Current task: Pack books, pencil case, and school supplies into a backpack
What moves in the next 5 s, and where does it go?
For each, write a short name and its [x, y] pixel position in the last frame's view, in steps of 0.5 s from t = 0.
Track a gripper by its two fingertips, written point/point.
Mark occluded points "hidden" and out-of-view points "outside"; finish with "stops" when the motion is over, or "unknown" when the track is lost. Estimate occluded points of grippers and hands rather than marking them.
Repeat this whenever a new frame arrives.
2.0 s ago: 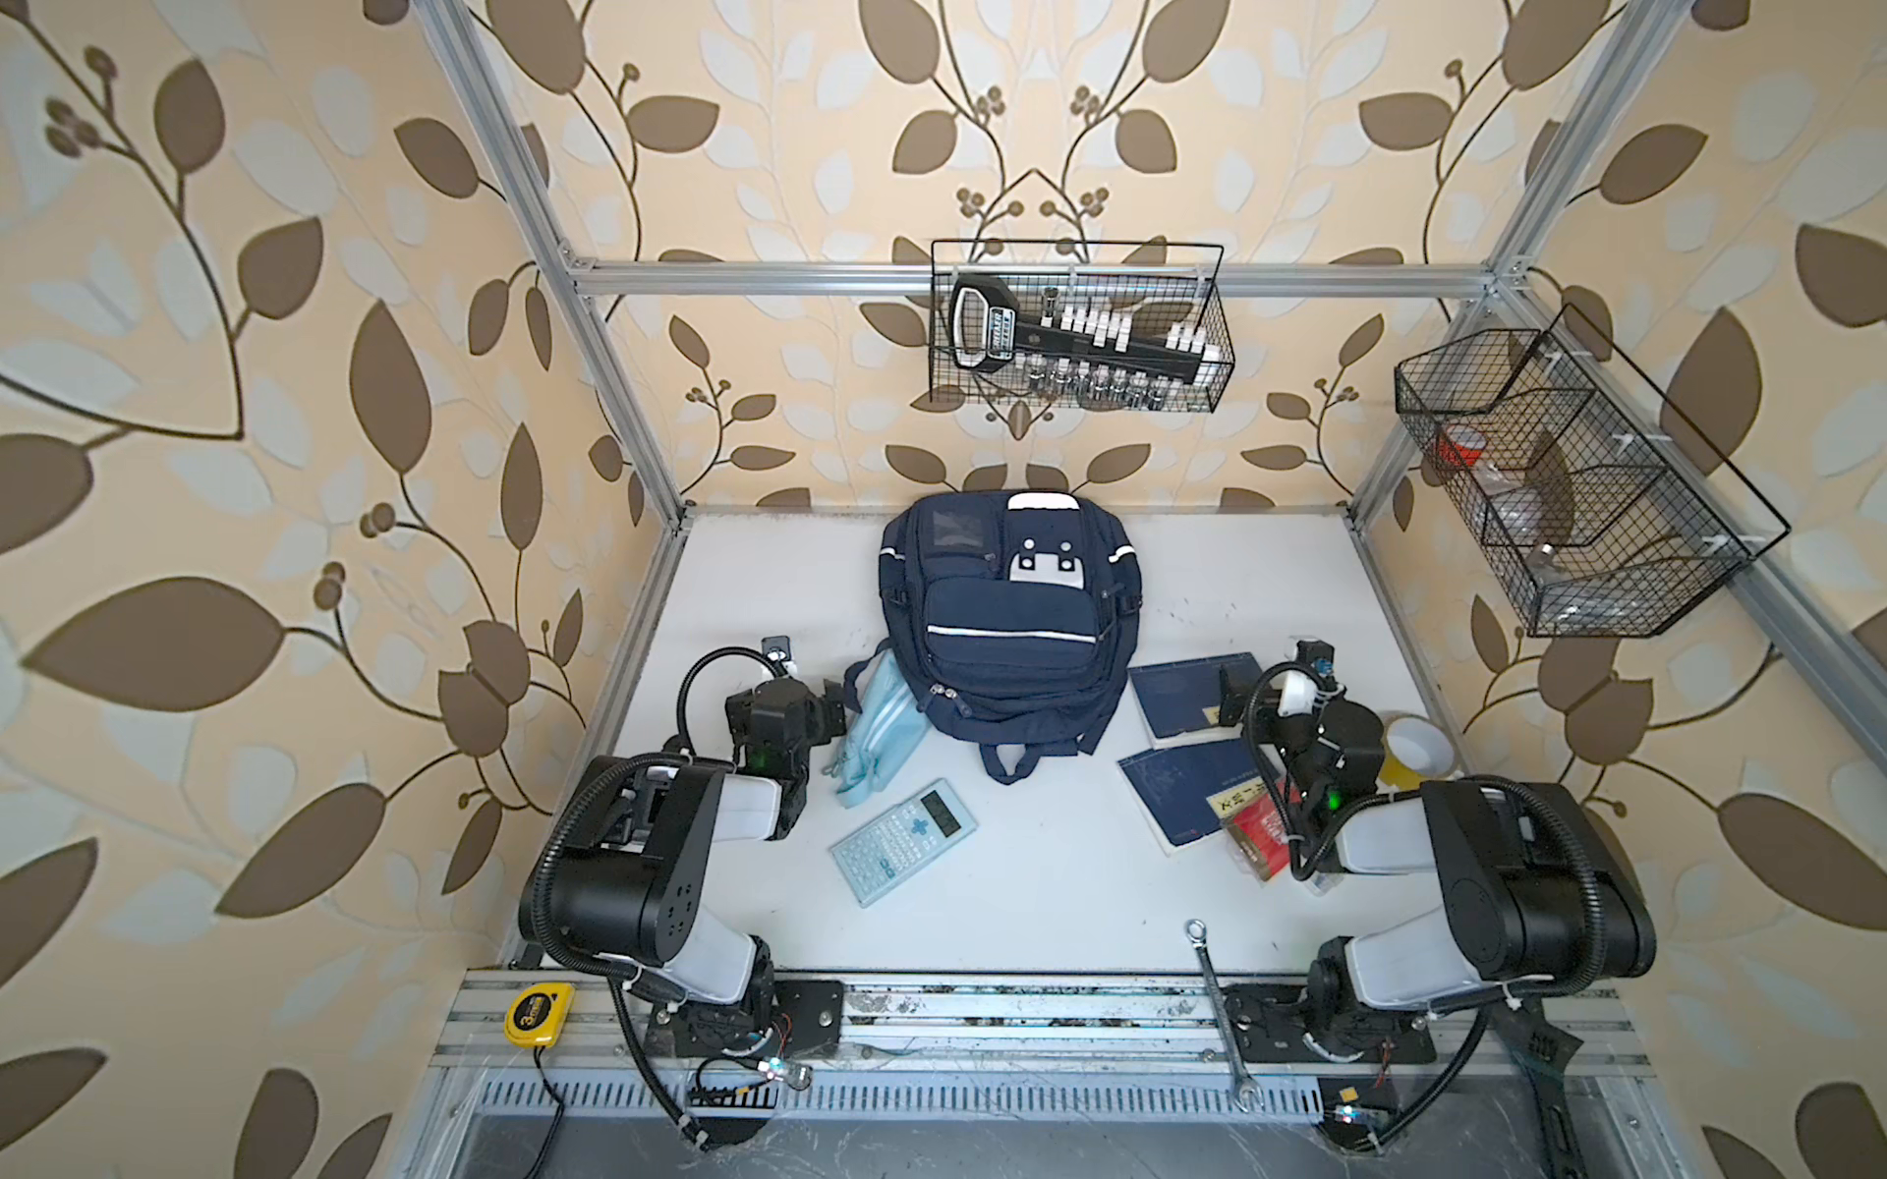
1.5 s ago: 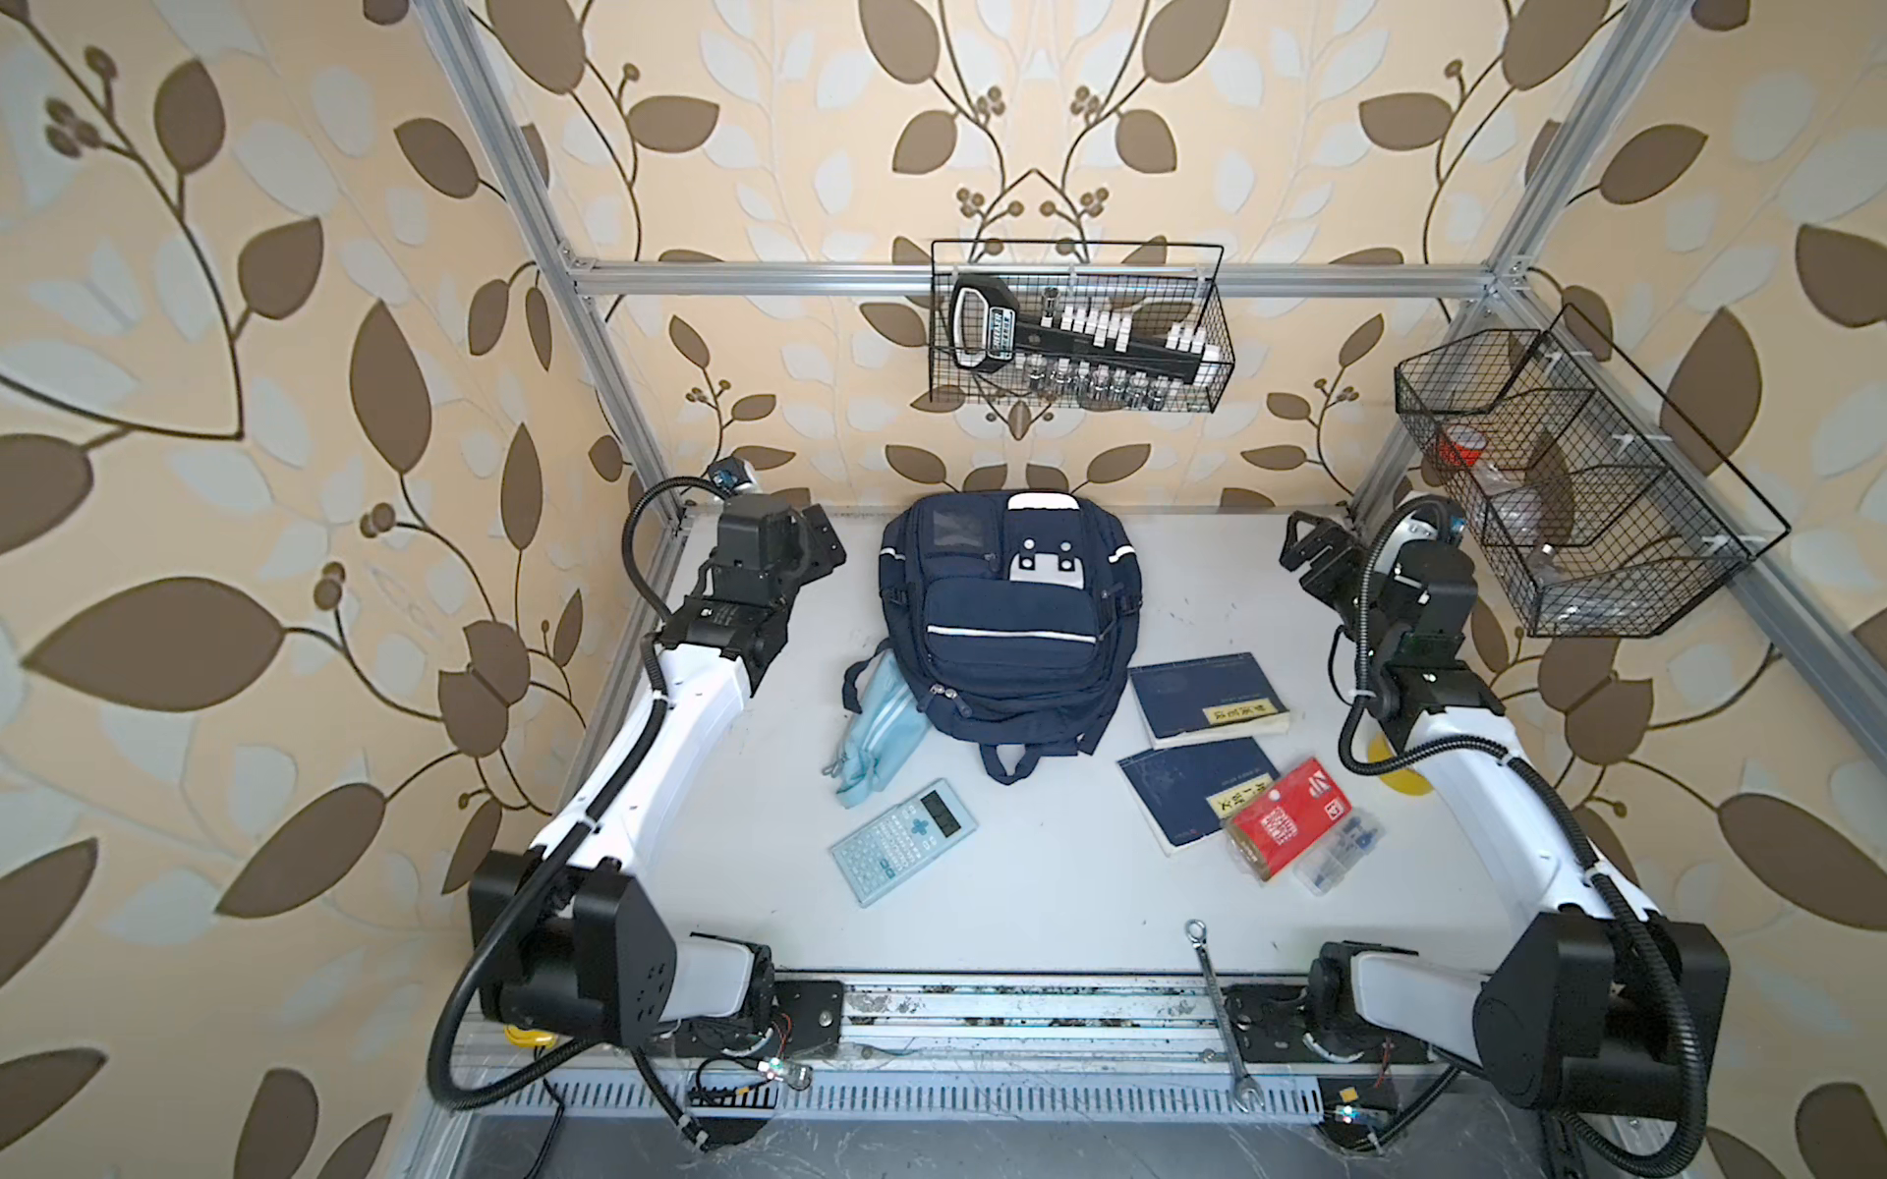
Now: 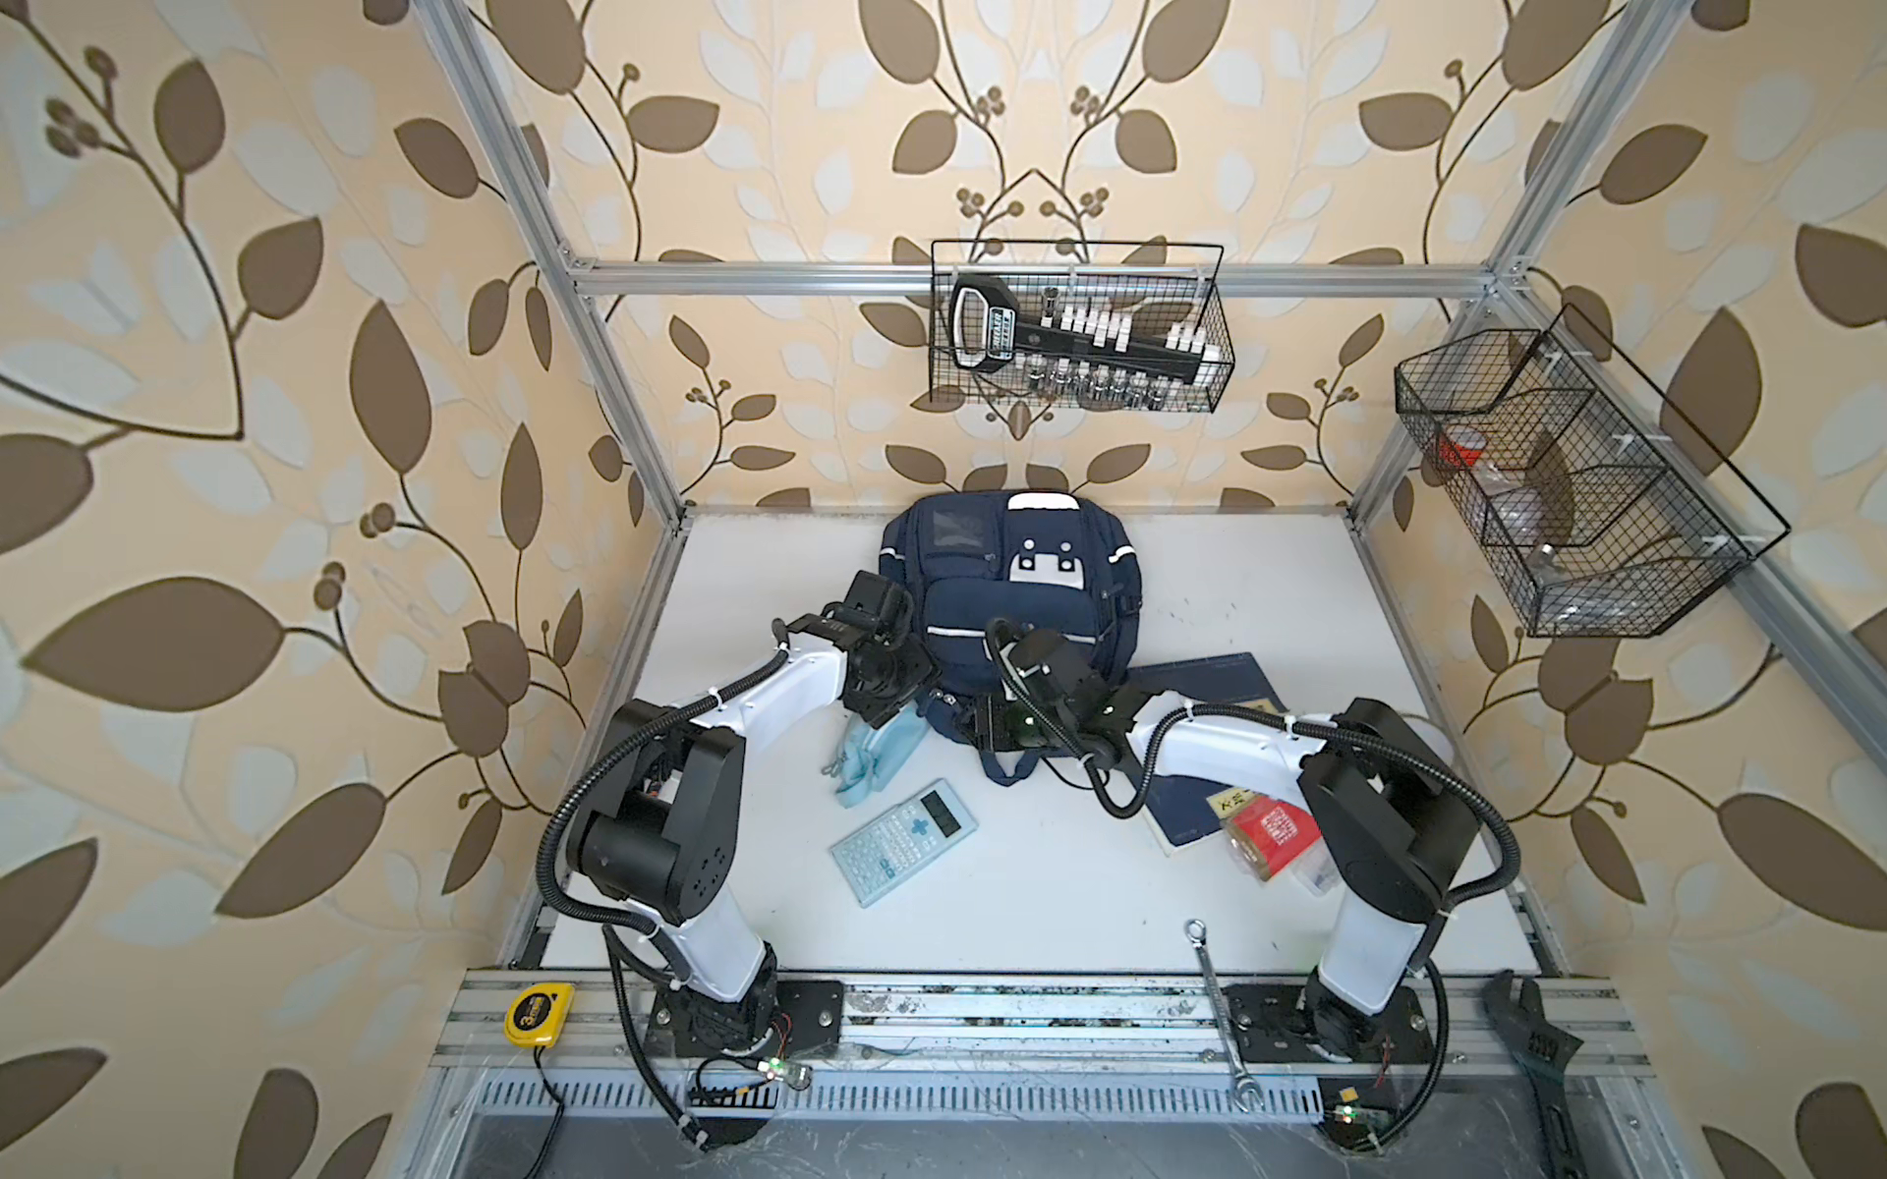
robot's left gripper: [899, 707]/[936, 675] [902, 706]/[937, 676] [931, 711]/[953, 691] [933, 708]/[952, 693] [934, 700]/[948, 688] [957, 684]/[962, 680] [969, 696]/[974, 692] [939, 701]/[944, 697] stops

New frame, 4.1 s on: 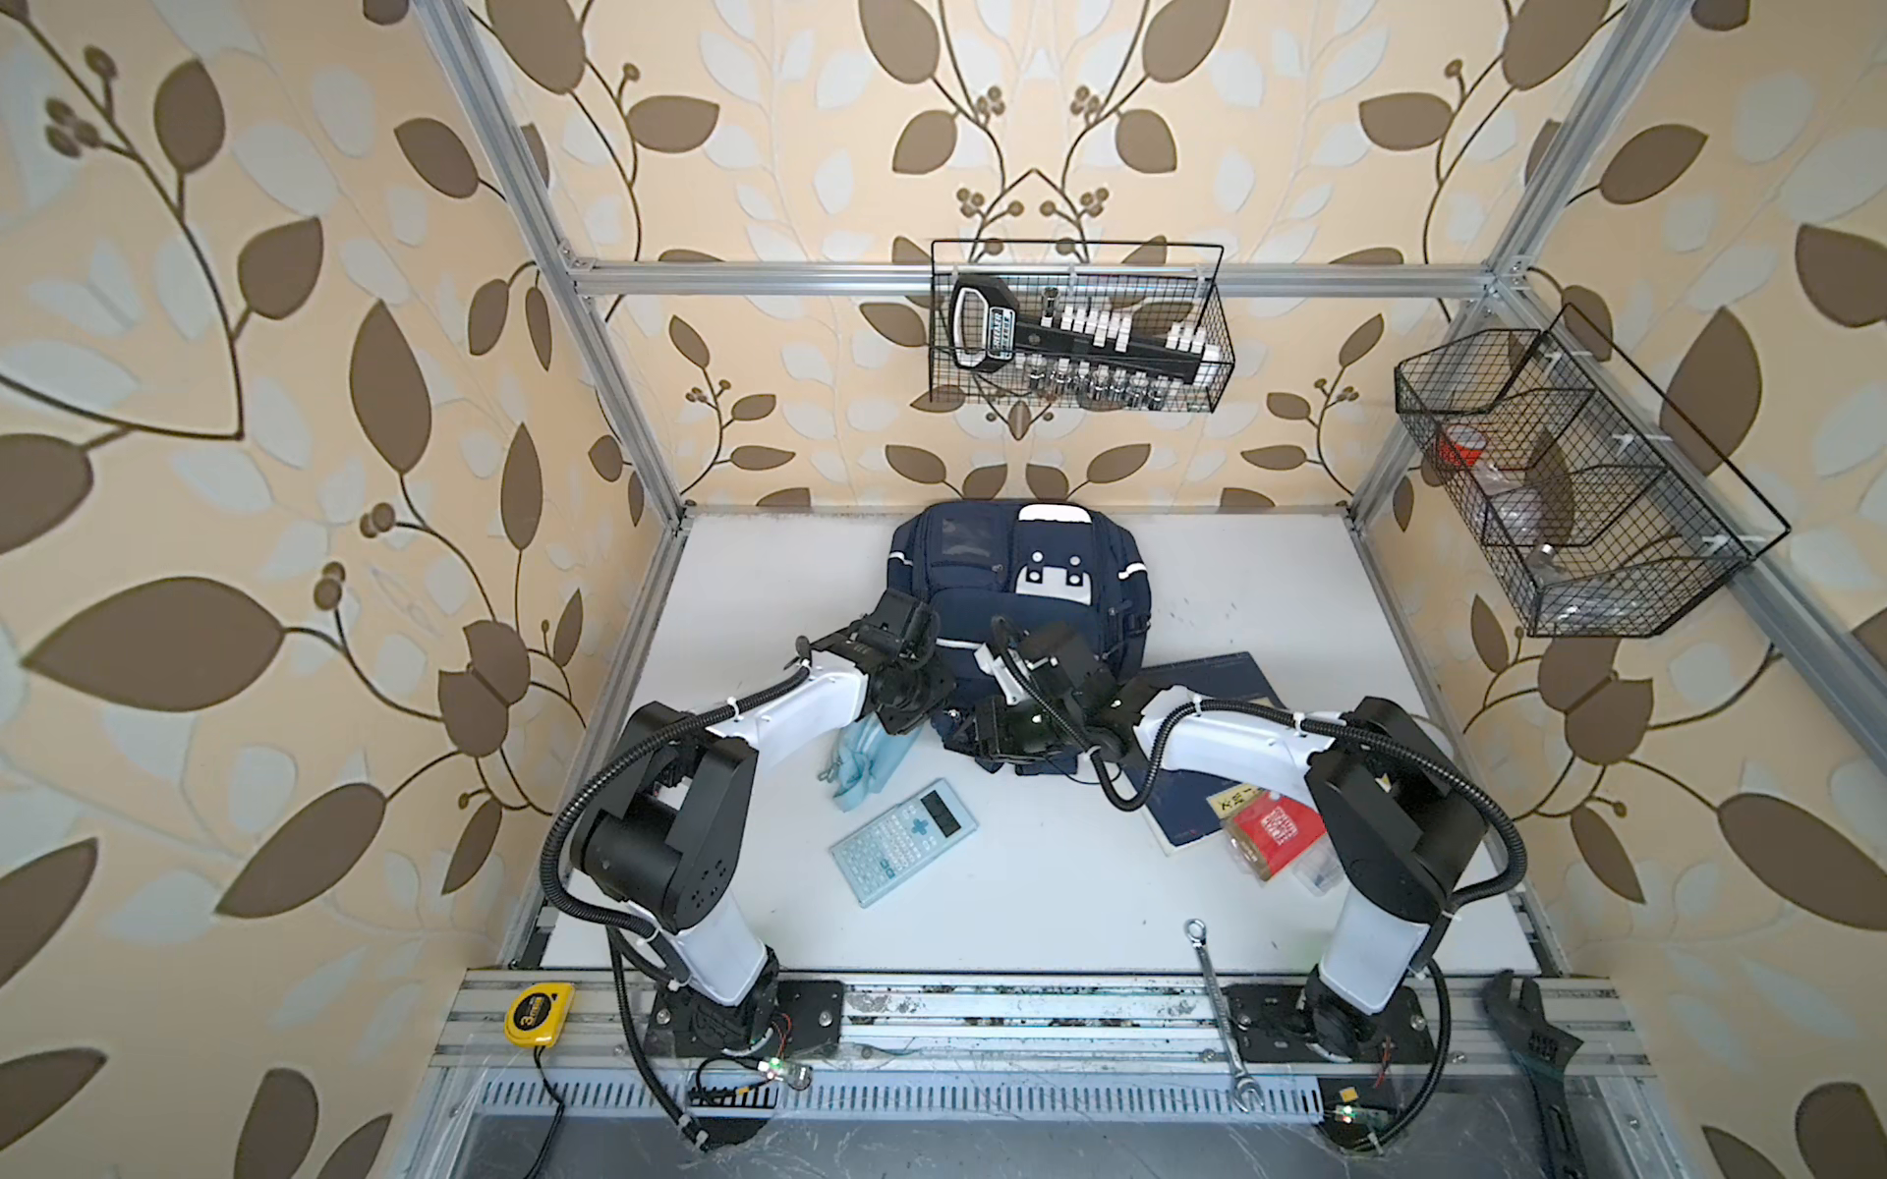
robot's left gripper: [939, 701]/[944, 697] [939, 701]/[943, 697] [939, 702]/[944, 699] [933, 688]/[938, 685] [926, 693]/[931, 690] [899, 687]/[953, 659] [966, 694]/[999, 688] [991, 718]/[1018, 714] [1004, 728]/[1029, 725] [1032, 686]/[1072, 681] [1131, 647]/[1133, 647]
robot's right gripper: [946, 743]/[967, 745] [951, 736]/[952, 736] [1016, 750]/[1018, 750] [1148, 701]/[1150, 701] [1129, 652]/[1139, 652] [1194, 662]/[1240, 675] [1263, 711]/[1282, 731] [1239, 687]/[1261, 725] [1242, 697]/[1244, 702] [1242, 659]/[1255, 676] [1225, 682]/[1235, 698]

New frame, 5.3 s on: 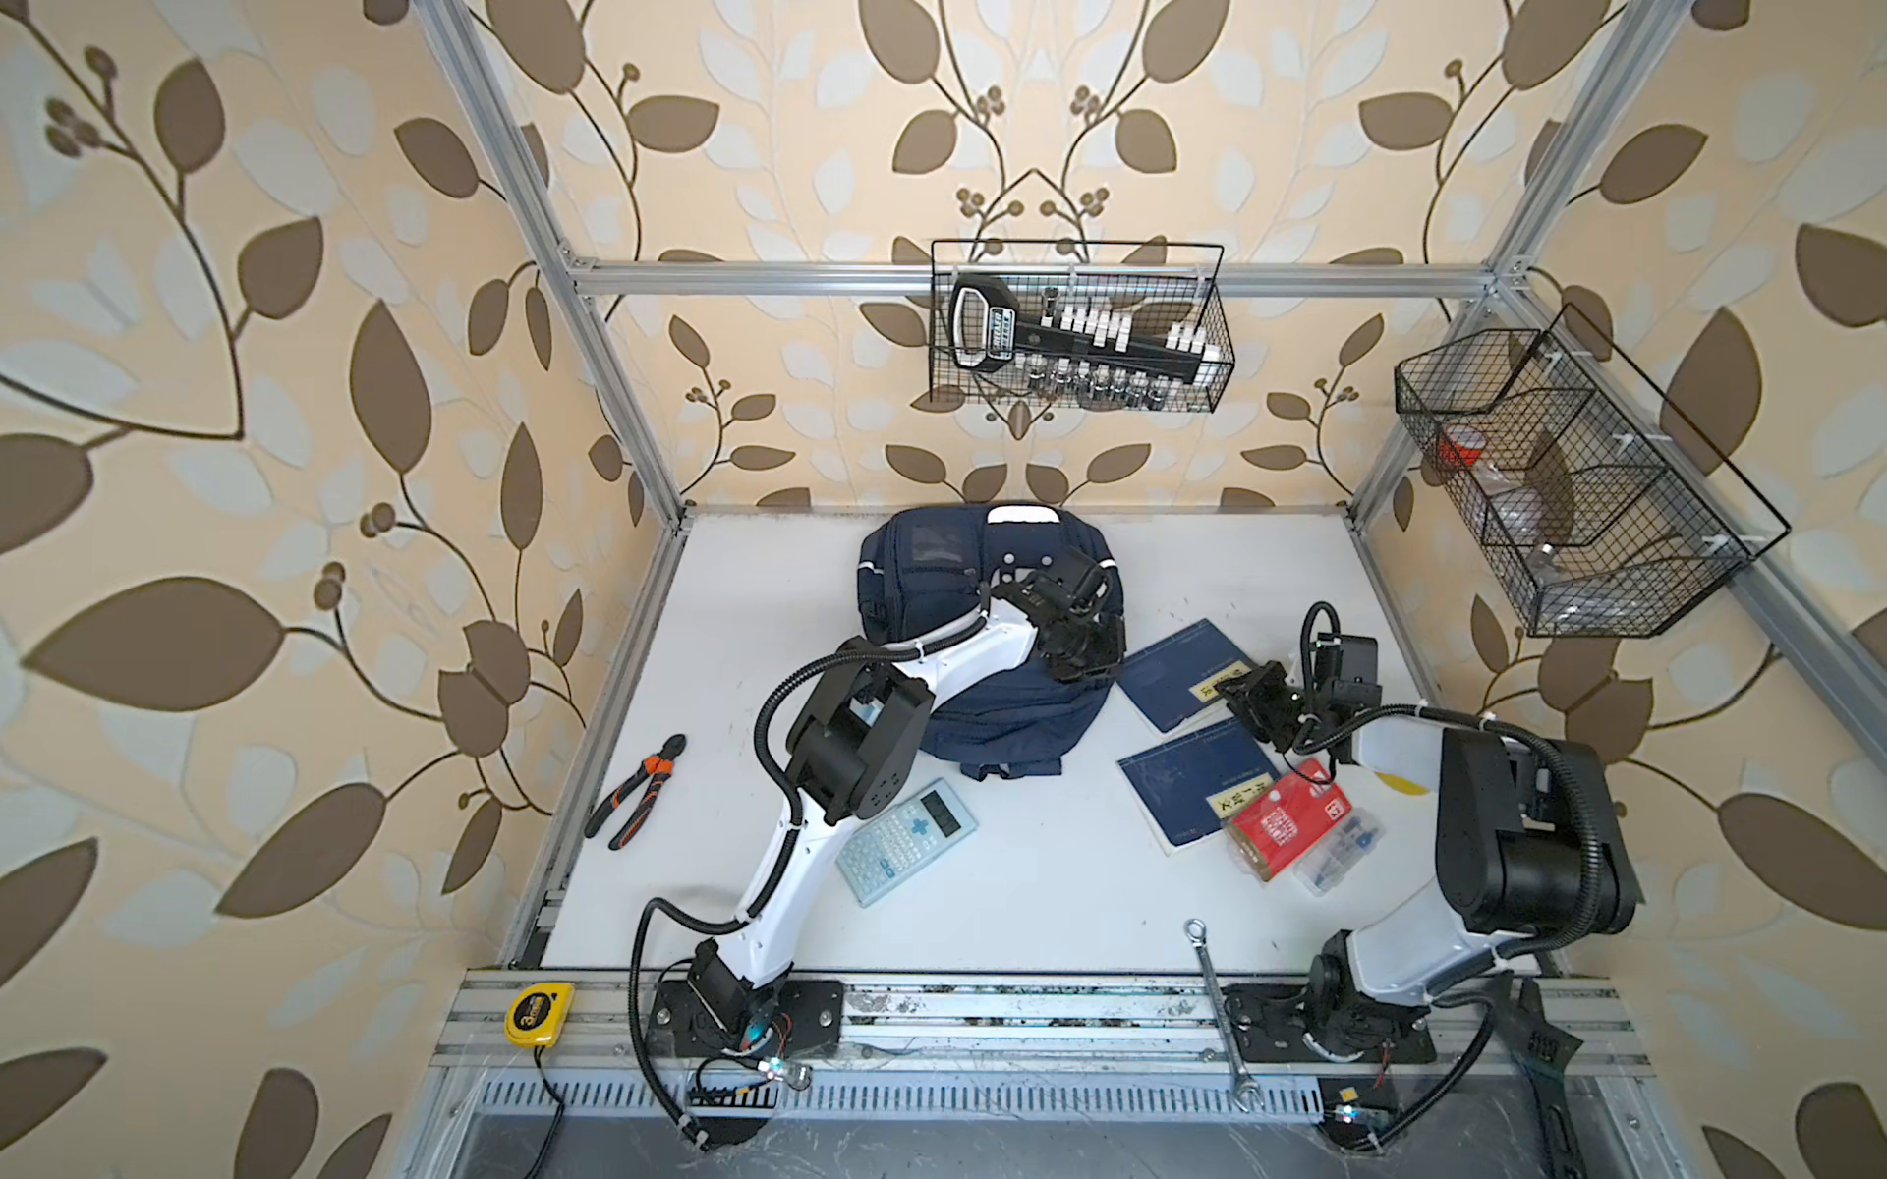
blue book with yellow label: [1188, 675] [1188, 675] [1203, 672] [1218, 666] [1215, 669] [1210, 687] [1186, 685] [1141, 605] [1100, 573] stops
robot's left gripper: [1125, 670]/[1127, 670] [1123, 674]/[1125, 673] [1111, 662]/[1150, 652] [1136, 642]/[1186, 627] [1155, 649]/[1192, 643] [1176, 669]/[1184, 667] [1160, 664]/[1163, 664] [1090, 537]/[1094, 535] [1050, 567]/[1054, 564] stops
robot's right gripper: [1218, 686]/[1227, 702] [1214, 677]/[1218, 684] [1225, 650]/[1226, 651] [1244, 643]/[1245, 644] [1242, 653]/[1243, 654] [1239, 665]/[1240, 667] [1231, 656]/[1268, 689] [1206, 633]/[1217, 648] [1145, 644]/[1143, 625] [1106, 611]/[1113, 618] [1107, 601]/[1103, 601]

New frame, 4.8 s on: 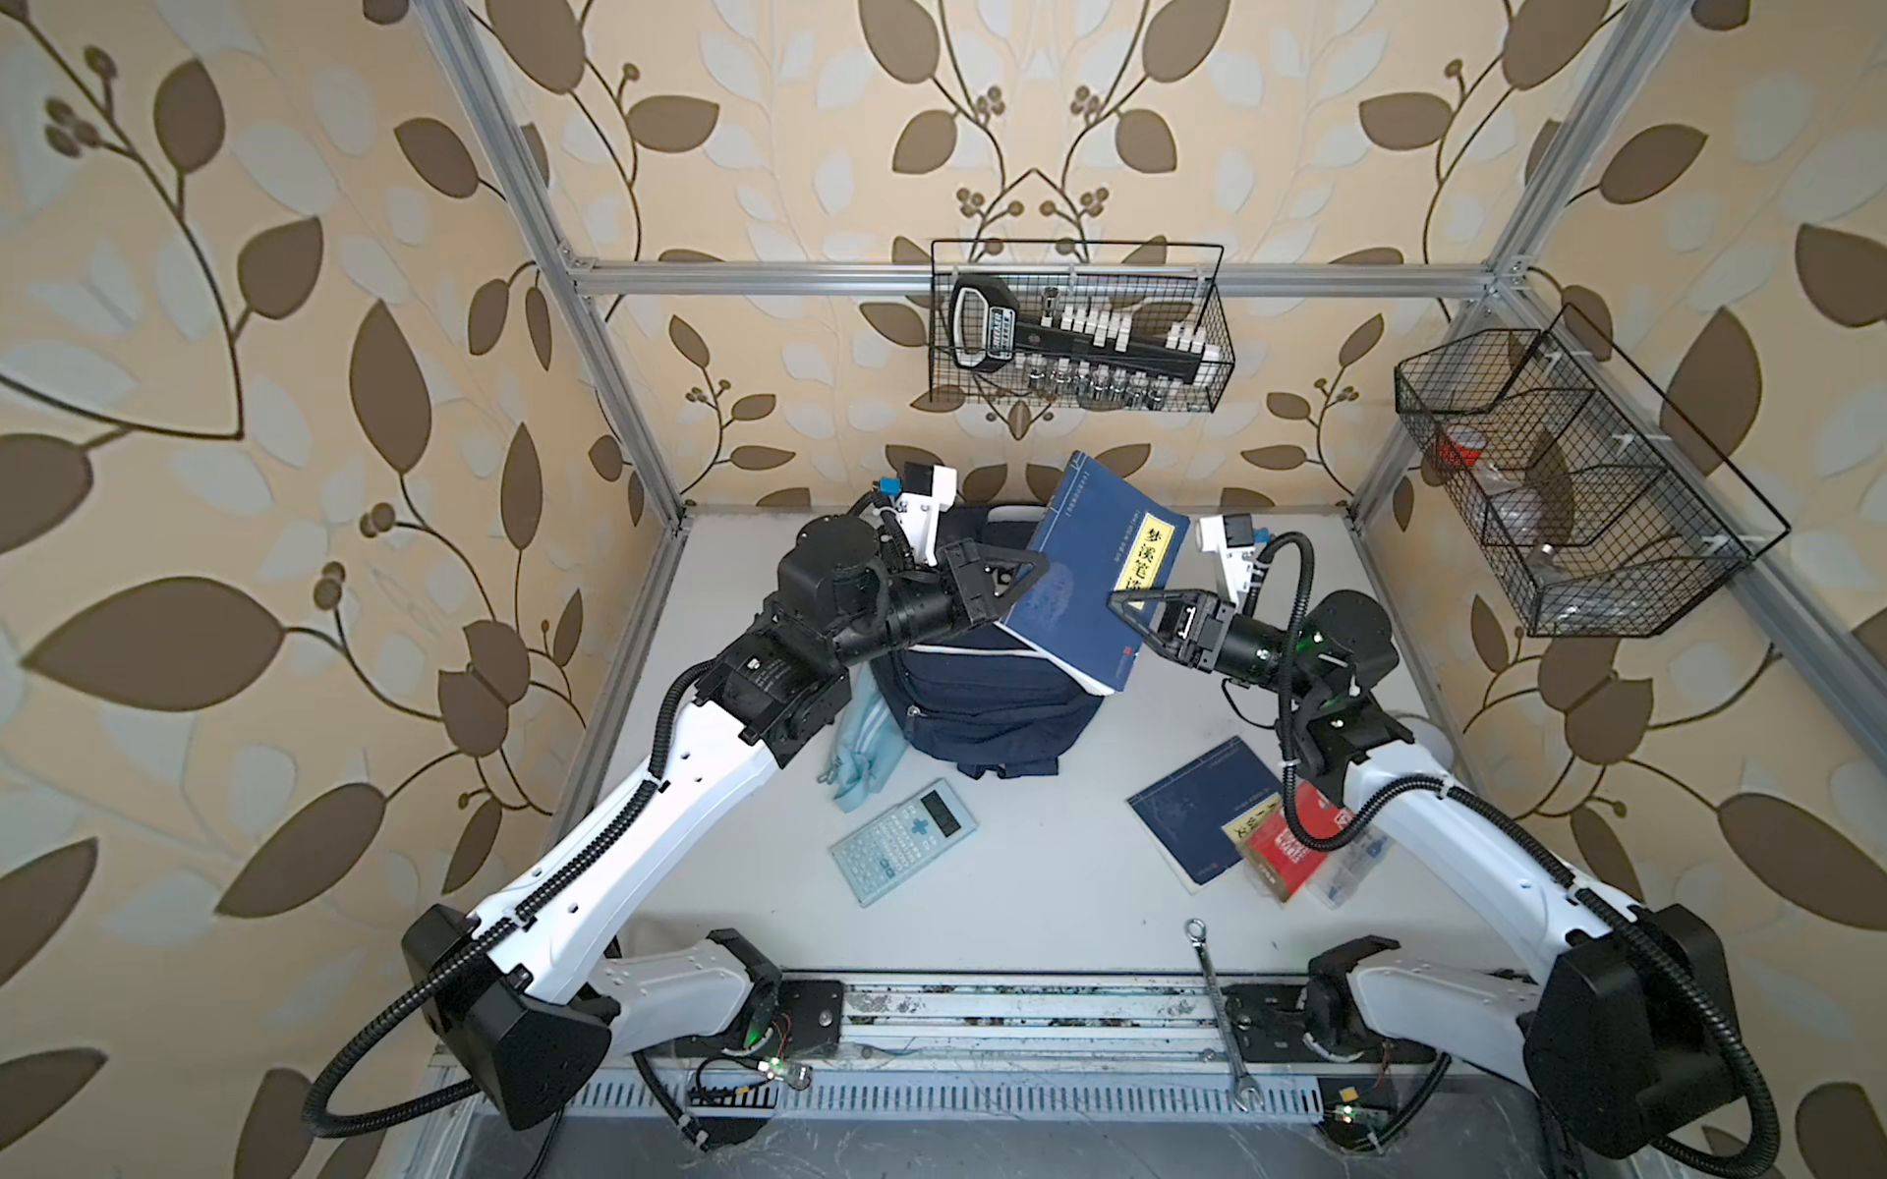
blue book with yellow label: [1094, 572] [1096, 575] [1131, 615] [1192, 686] [1207, 707] [1209, 707] [1165, 716] [1142, 733] [1116, 704] [1076, 670] hidden
light blue pencil case: [870, 740] [870, 740] [870, 740] [870, 740] [870, 740] [870, 740] [870, 740] [873, 748] [870, 765] [870, 774] [842, 797]
robot's left gripper: [1043, 565]/[1046, 563] [1038, 566]/[1041, 564] [940, 625]/[1014, 622] [993, 711]/[1035, 748] [999, 696]/[1029, 728] [1022, 707]/[1023, 709] [1054, 646]/[1056, 646] [1062, 665]/[1064, 666] [1082, 639]/[1083, 639] [1102, 645]/[1104, 645] [1091, 625]/[1092, 626]
robot's right gripper: [1110, 602]/[1104, 603] [1111, 600]/[1110, 600] [1152, 594]/[1154, 595] [1216, 708]/[1220, 710] [1226, 720]/[1230, 723] [1223, 722]/[1226, 724] [1179, 729]/[1182, 732] [1162, 743]/[1164, 746] [1137, 714]/[1138, 718] [1088, 652]/[1090, 656] [1035, 630]/[1039, 638]

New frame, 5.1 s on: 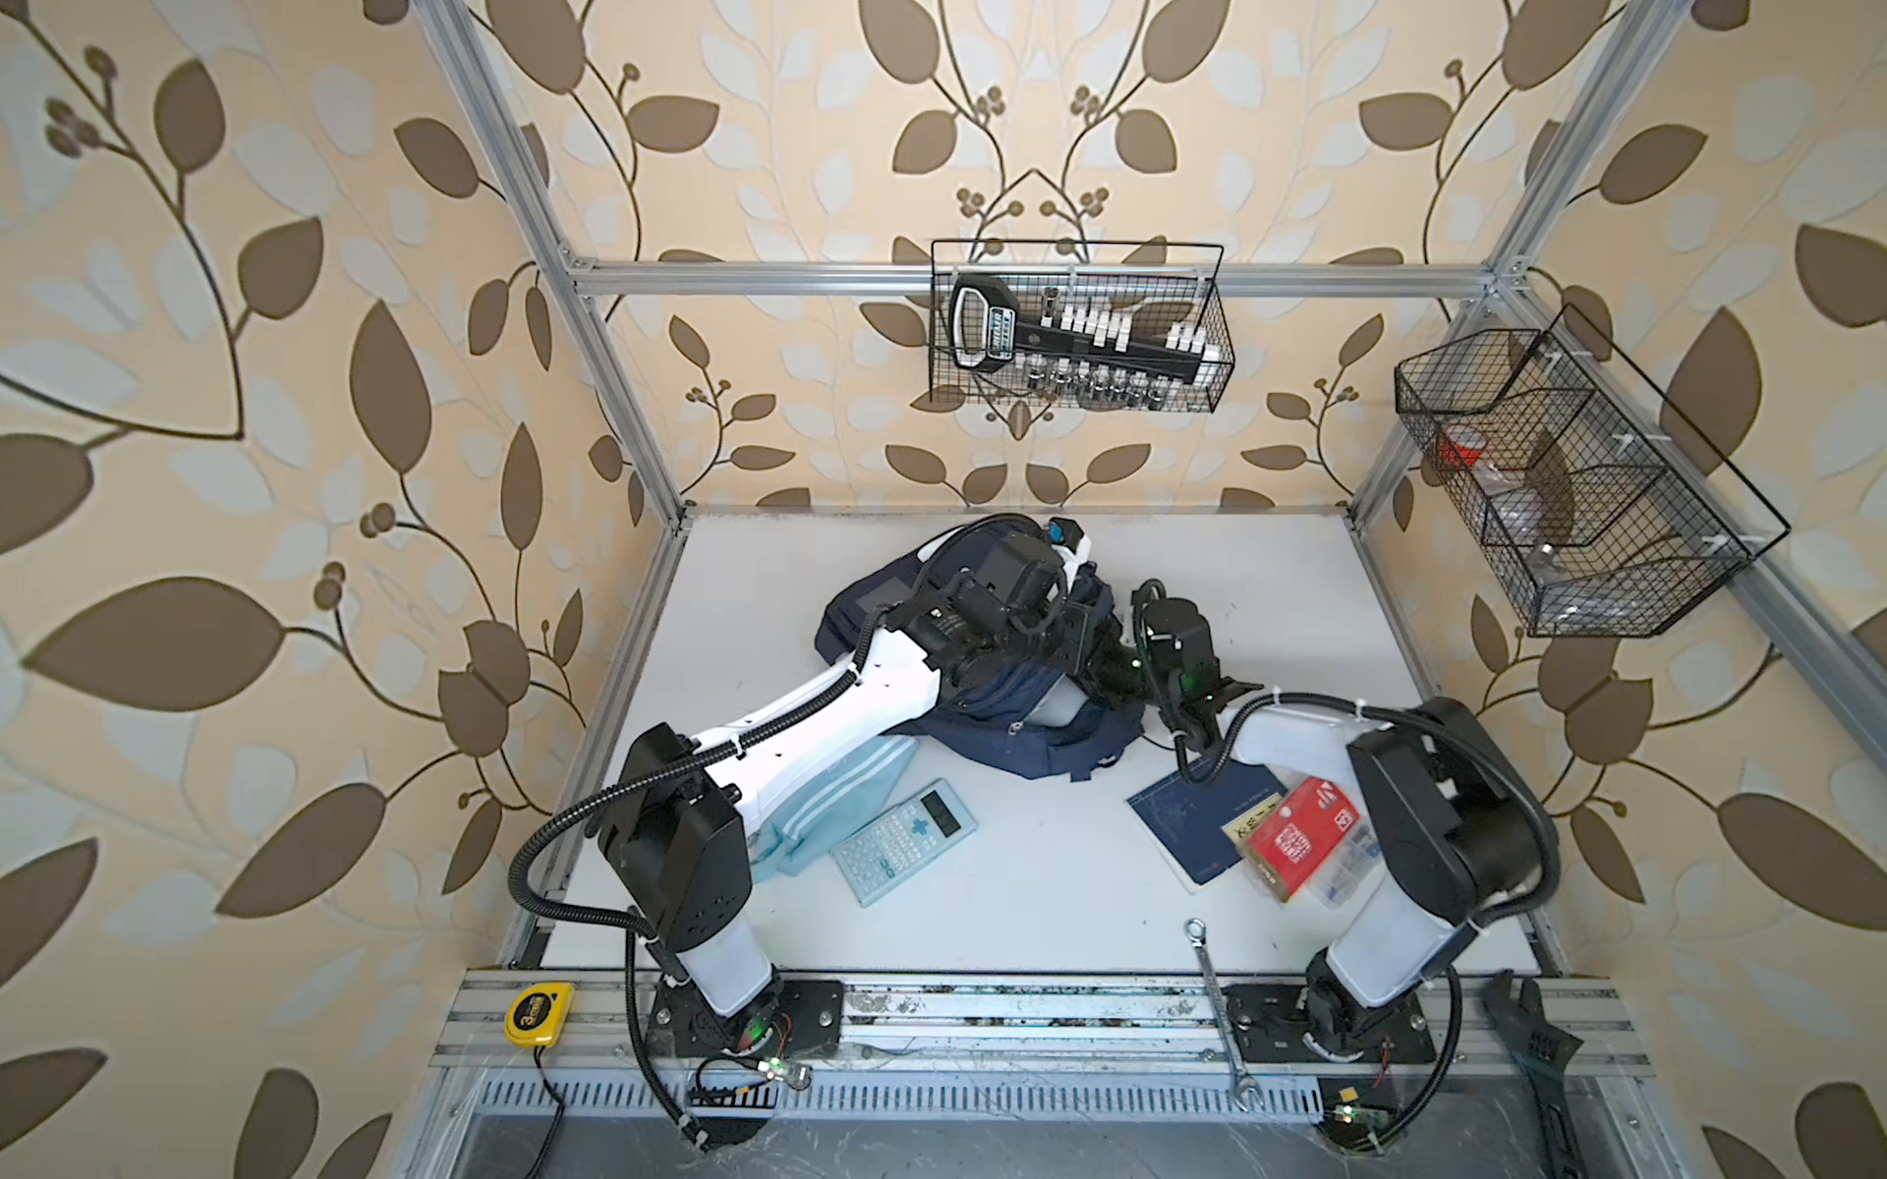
blue book with yellow label: [1212, 811] [1212, 811] [1212, 811] [1212, 811] [1212, 808] [1209, 791] [1203, 768] [1219, 702] [1186, 654] [1152, 637] [1139, 633]
robot's left gripper: [1091, 630]/[1092, 630] [1083, 672]/[1085, 673] [1099, 701]/[1156, 720] [1164, 741]/[1193, 747] [1161, 783]/[1183, 787] [1162, 788]/[1180, 791] [1165, 790]/[1181, 793] [1134, 761]/[1182, 768] [1075, 632]/[1128, 626] [1101, 640]/[1108, 638] [1112, 628]/[1115, 623]
robot's right gripper: [1044, 637]/[1059, 660] [1189, 644]/[1219, 671] [1214, 799]/[1239, 820] [1216, 866]/[1234, 889] [1203, 865]/[1216, 881] [1198, 837]/[1206, 848] [1195, 809]/[1202, 819] [1205, 765]/[1207, 767] [1188, 671]/[1190, 671] [1162, 695]/[1162, 695] [1164, 690]/[1164, 689]

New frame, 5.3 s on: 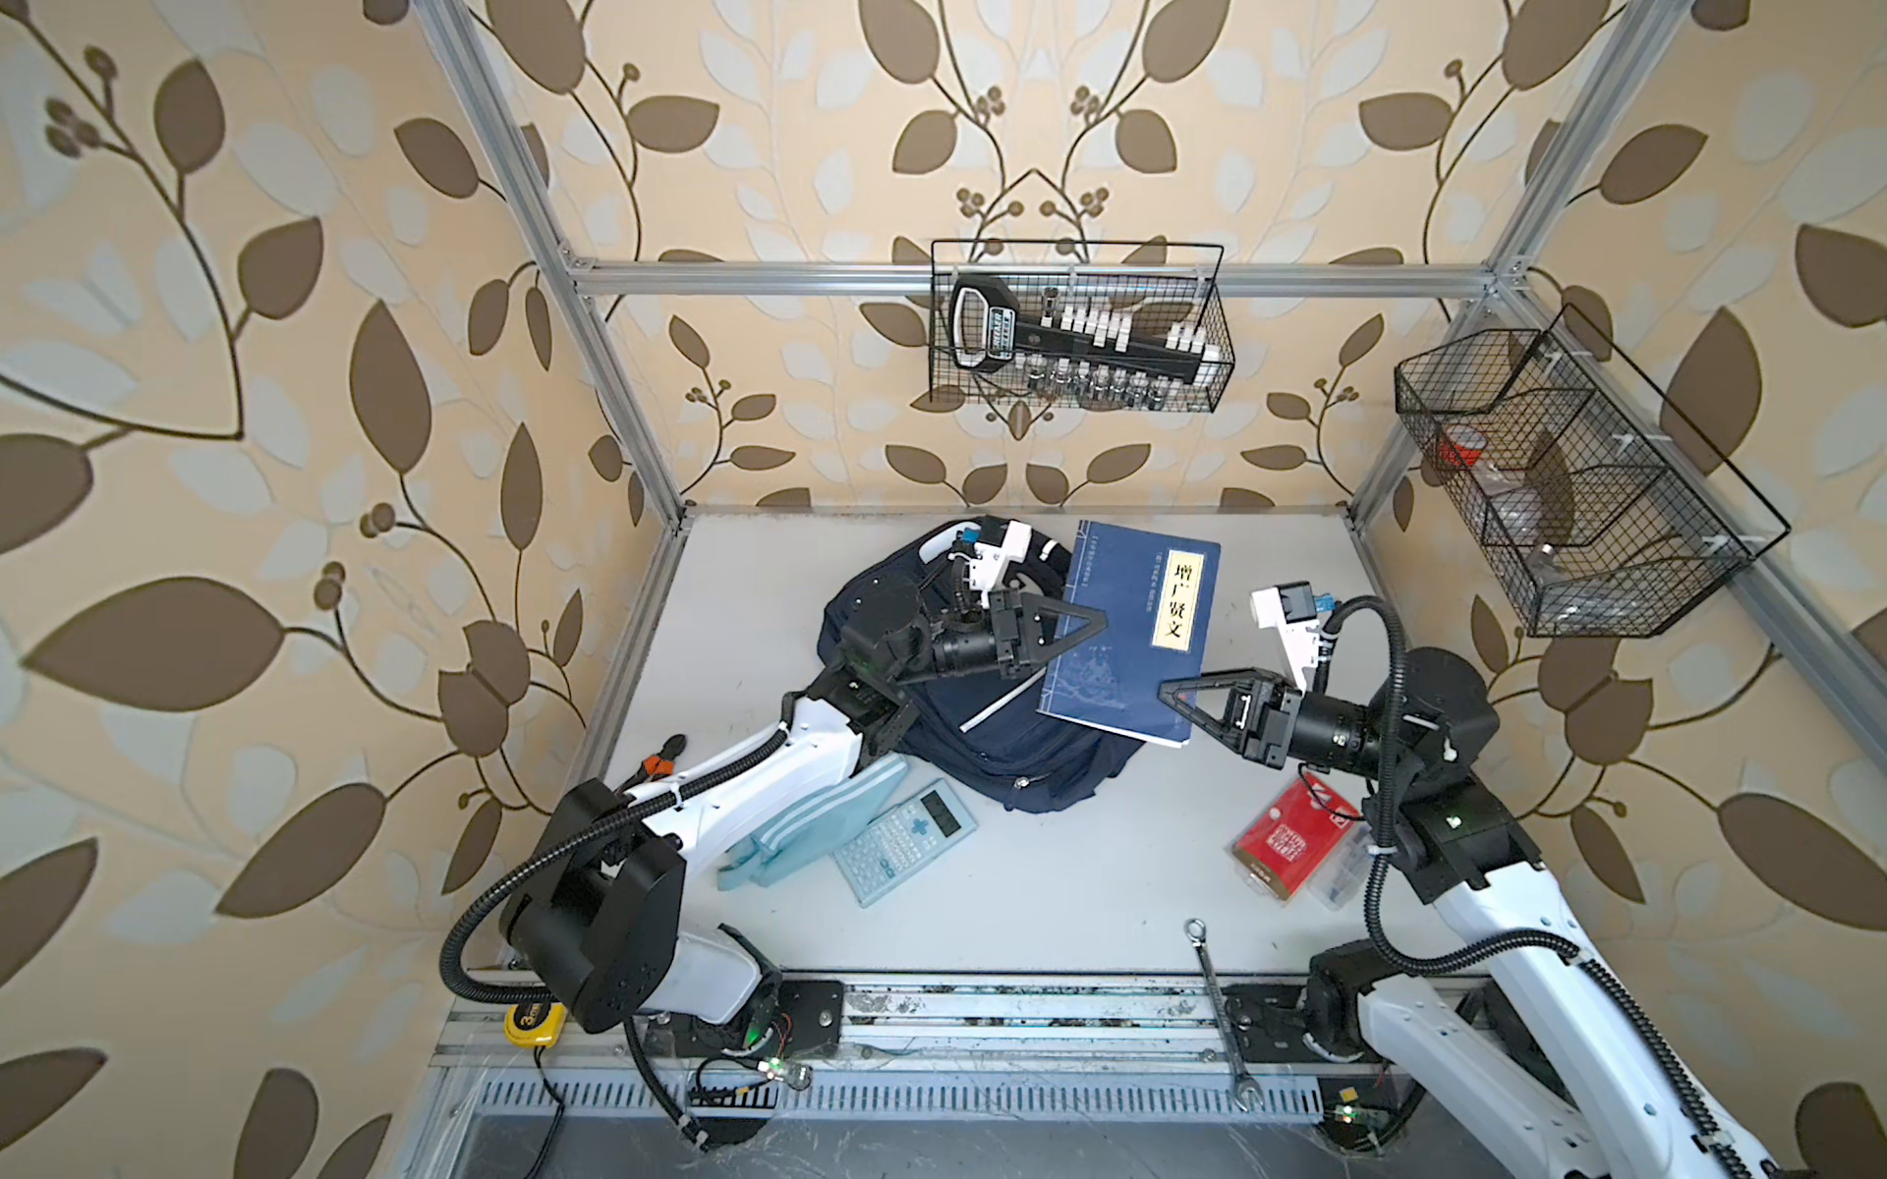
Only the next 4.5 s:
blue book with yellow label: [1132, 631] [1141, 626] [1149, 621] [1209, 670] [1252, 711] [1223, 723] [1146, 711] [1084, 710] [1040, 702] hidden
robot's left gripper: [1106, 623]/[1107, 622] [1094, 626]/[1095, 624] [1101, 628]/[1102, 627] [1042, 692]/[1098, 710] [1073, 722]/[1107, 750] [1080, 721]/[1081, 722] [1073, 668]/[1074, 669] [1100, 692]/[1101, 693] [1087, 673]/[1088, 674] [1062, 659]/[1106, 669]
robot's right gripper: [1160, 689]/[1160, 686] [1174, 668]/[1178, 660] [1158, 684]/[1157, 683] [1219, 703]/[1223, 706] [1251, 738]/[1255, 741] [1230, 749]/[1234, 751] [1160, 724]/[1162, 726] [1096, 726]/[1098, 729] [1037, 697]/[1048, 707] [1103, 728]/[1136, 736]

